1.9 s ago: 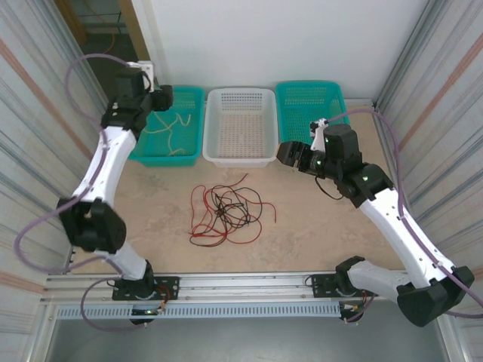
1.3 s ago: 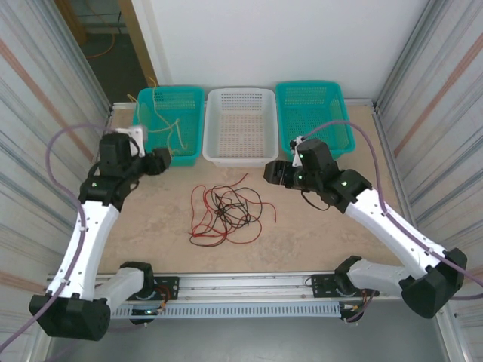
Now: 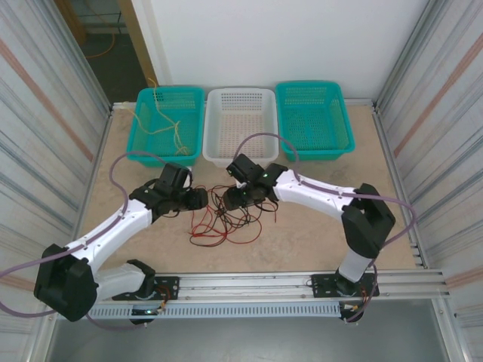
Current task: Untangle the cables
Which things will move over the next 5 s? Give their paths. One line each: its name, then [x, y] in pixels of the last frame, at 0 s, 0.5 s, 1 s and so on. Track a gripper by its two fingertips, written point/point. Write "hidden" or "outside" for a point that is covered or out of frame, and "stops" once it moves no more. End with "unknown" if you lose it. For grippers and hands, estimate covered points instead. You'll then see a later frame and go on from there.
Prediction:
black cable: [231, 205] [231, 205] [233, 198] [236, 188] [249, 164] [251, 160] [246, 162] [243, 149] [241, 146] [239, 145] [245, 143]
black cable: [234, 207] [234, 207] [233, 206] [233, 205] [238, 198] [245, 199] stops
black cable: [222, 219] [222, 219] [221, 219] [221, 218] [225, 214] [230, 216] stops
red cable: [216, 216] [216, 216] [217, 219] [218, 221] [225, 216] [230, 214] stops
red cable: [241, 217] [241, 217] [241, 217] [242, 216] [245, 214] [251, 213] stops
robot's left gripper: [189, 199]/[202, 198] [188, 197]/[201, 195] [197, 197]/[209, 194] [209, 201]/[220, 198] [199, 177]/[212, 175] [232, 157]/[242, 162] [237, 159]/[248, 166] [240, 150]/[241, 150] [235, 145]/[235, 145] [235, 146]/[236, 146] [227, 149]/[228, 149]
robot's right gripper: [231, 200]/[245, 197] [222, 195]/[230, 191] [236, 182]/[237, 182] [245, 162]/[246, 162] [276, 131]/[276, 131] [268, 134]/[268, 134] [257, 140]/[257, 140] [261, 142]/[272, 141] [243, 173]/[258, 169] [243, 166]/[243, 165] [259, 153]/[259, 153]

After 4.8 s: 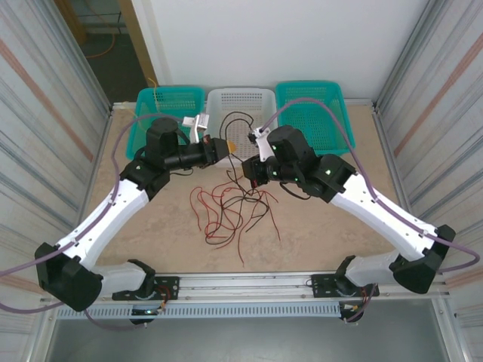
black cable: [238, 144] [254, 141] [270, 139] [278, 134] [277, 128] [288, 119] [311, 103] [322, 102] [304, 128] [297, 138] [297, 138]
black cable: [245, 199] [251, 198] [257, 197] [261, 196] [261, 195] [261, 193] [258, 191] [252, 189] [244, 189] [232, 177] [225, 168]
black cable: [230, 216] [234, 218] [238, 219] [240, 219] [240, 219] [241, 220] stops
robot's left gripper: [233, 146]/[233, 146] [214, 149]/[215, 148] [214, 157]/[215, 157] [236, 175]/[251, 177] [254, 174]/[270, 184] [270, 168]/[270, 168] [237, 188]/[238, 188] [233, 162]/[234, 162] [228, 155]/[229, 155] [222, 148]/[222, 148] [221, 141]/[221, 141]
robot's right gripper: [244, 163]/[245, 163] [287, 141]/[287, 141] [302, 126]/[303, 126] [295, 112]/[295, 112] [298, 101]/[299, 101] [302, 101]/[302, 101] [339, 84]/[340, 84] [339, 76]/[339, 76] [320, 95]/[323, 96] [294, 107]/[307, 109] [252, 144]/[266, 142]

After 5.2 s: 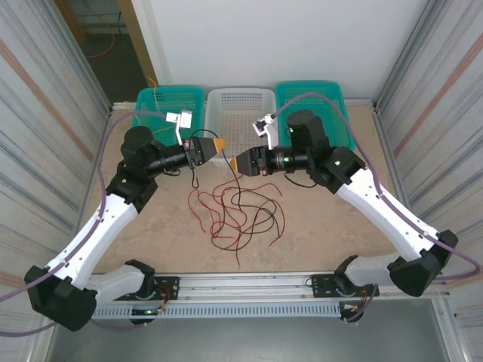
black cable: [225, 167] [226, 165] [241, 151] [295, 114] [310, 123] [314, 134] stops
red cable: [214, 204] [214, 204] [214, 204] [214, 204] [214, 204] [214, 205] [216, 202] [219, 187] [217, 180] [213, 165] [211, 152]
red cable: [235, 213] [235, 213] [235, 213] [235, 213] [235, 213] [235, 213] [234, 213] [235, 210] [235, 213] [229, 222] [224, 226]
robot's left gripper: [224, 141]/[224, 141] [226, 142]/[226, 142] [209, 152]/[223, 150] [184, 173]/[203, 169] [188, 202]/[202, 197] [201, 213]/[211, 210] [212, 208]/[212, 208] [216, 179]/[216, 179] [215, 170]/[216, 169] [213, 154]/[213, 154] [210, 144]/[210, 144]
robot's right gripper: [233, 160]/[242, 158] [231, 164]/[232, 164] [251, 140]/[251, 140] [314, 104]/[314, 104] [324, 112]/[330, 115] [297, 120]/[310, 124] [273, 160]/[286, 161] [225, 191]/[240, 187] [220, 195]/[234, 190] [230, 203]/[239, 200] [237, 191]/[253, 188]

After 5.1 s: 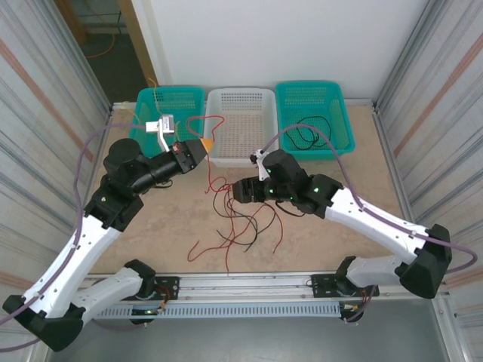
red cable: [211, 149] [211, 140] [212, 121] [212, 91] [223, 77] [243, 85] [247, 107] [252, 128] [254, 137] stops
red cable: [223, 227] [224, 227] [225, 228] [227, 228] [230, 228] [232, 228] [234, 228] stops
robot's left gripper: [211, 141]/[211, 141] [212, 127]/[212, 127] [213, 114]/[213, 114] [198, 71]/[198, 71] [225, 65]/[225, 65] [239, 59]/[240, 59] [241, 86]/[254, 79] [222, 94]/[238, 90] [202, 189]/[216, 188] [228, 197]/[240, 199] [222, 185]/[232, 187]
robot's right gripper: [236, 186]/[252, 183] [227, 193]/[244, 191] [225, 194]/[226, 194] [239, 207]/[240, 207] [241, 202]/[241, 202] [246, 200]/[247, 200] [250, 197]/[250, 198] [253, 199]/[253, 199] [250, 190]/[250, 190] [236, 180]/[245, 180] [254, 174]/[264, 176]

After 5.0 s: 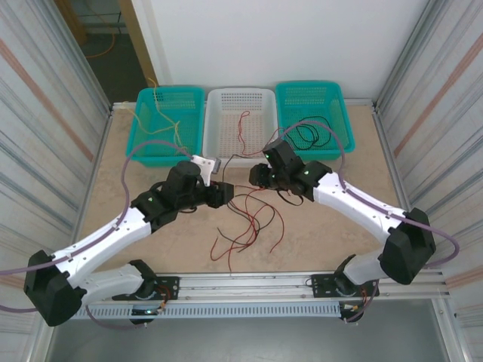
red cable: [236, 228] [236, 228] [235, 228] [232, 231] [229, 233] [228, 230] [229, 183] [232, 149] [234, 144] [243, 140] [230, 137]
robot's left gripper: [222, 185]/[232, 187] [216, 182]/[227, 184] [212, 182]/[220, 182] [210, 180]/[217, 180] [207, 179]/[214, 179] [202, 177]/[210, 178] [209, 173]/[221, 176] [221, 172]/[231, 178] [238, 160]/[241, 164] [235, 157]/[236, 157] [227, 137]/[228, 137]
robot's right gripper: [255, 174]/[265, 176] [254, 195]/[262, 196] [248, 197]/[254, 198] [242, 201]/[243, 201] [217, 205]/[218, 205] [214, 202]/[215, 202] [224, 167]/[225, 167] [227, 137]/[227, 137] [226, 133]/[226, 133] [243, 130]/[245, 130] [272, 128]/[286, 131]

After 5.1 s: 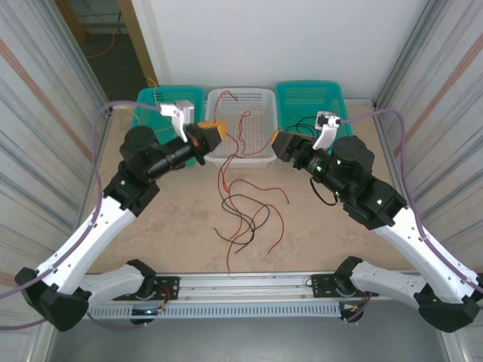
red cable: [227, 137] [228, 102] [232, 94] [240, 109] [253, 127] stops
robot's left gripper: [224, 125]/[224, 125] [222, 74]/[222, 74] [230, 74]/[230, 74] [227, 86]/[231, 85] [218, 98]/[231, 93] [181, 141]/[193, 141] [178, 177]/[189, 176] [172, 180]/[184, 179] [172, 180]/[184, 179] [175, 184]/[186, 182] [183, 184]/[193, 182]
robot's right gripper: [277, 130]/[292, 133] [284, 143]/[299, 147] [289, 151]/[304, 155] [292, 150]/[307, 154] [286, 153]/[301, 157] [252, 170]/[269, 171] [233, 181]/[248, 182] [215, 183]/[228, 183] [220, 184]/[223, 184] [220, 174]/[221, 174] [225, 152]/[225, 151]

